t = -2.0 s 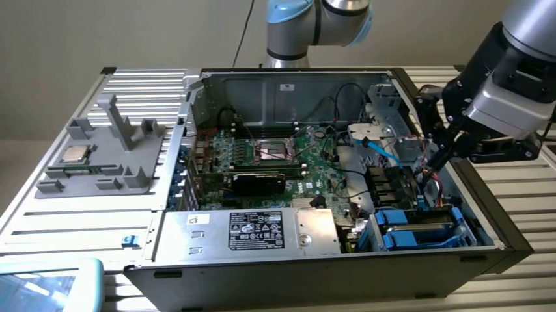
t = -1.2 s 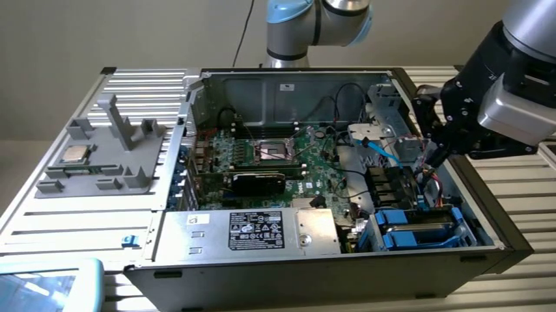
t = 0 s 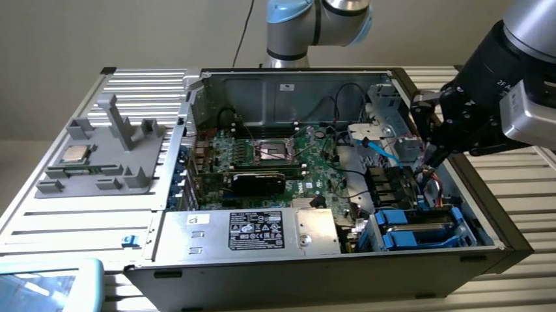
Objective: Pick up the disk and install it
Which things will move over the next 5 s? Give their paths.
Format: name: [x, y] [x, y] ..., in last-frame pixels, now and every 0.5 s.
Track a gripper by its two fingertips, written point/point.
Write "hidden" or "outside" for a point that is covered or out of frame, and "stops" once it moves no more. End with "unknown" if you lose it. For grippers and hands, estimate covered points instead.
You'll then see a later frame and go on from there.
gripper: [431, 159]/[431, 159] [430, 159]/[431, 159] [430, 158]/[430, 159] [430, 159]/[430, 159] [430, 159]/[431, 159] [433, 162]/[433, 162] [435, 165]/[435, 165] [435, 167]/[435, 167] [436, 170]/[436, 171] [437, 175]/[437, 175] [436, 180]/[436, 180]

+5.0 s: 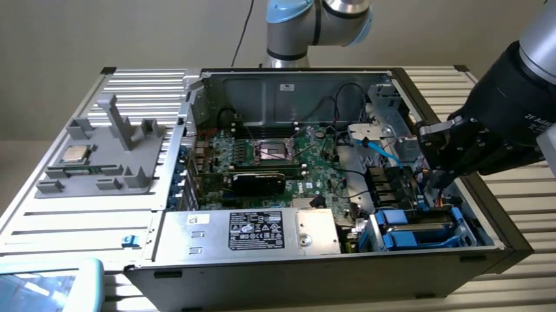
gripper: [436, 180]/[436, 180] [436, 184]/[436, 184] [436, 187]/[436, 187] [434, 190]/[435, 190] [432, 193]/[432, 193] [431, 196]/[432, 196] [430, 199]/[431, 199] [432, 200]/[432, 200] [430, 202]/[430, 202] [429, 205]/[429, 205] [434, 196]/[435, 196]

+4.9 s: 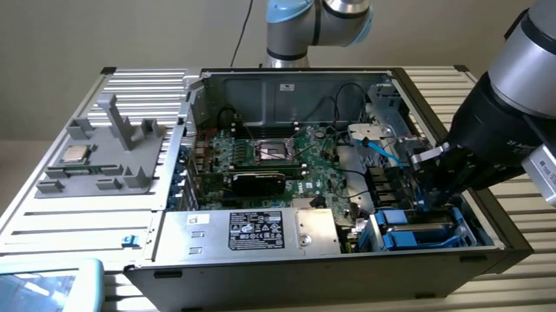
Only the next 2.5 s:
gripper: [433, 199]/[433, 199] [437, 184]/[438, 184] [435, 171]/[436, 171] [434, 163]/[434, 163] stops

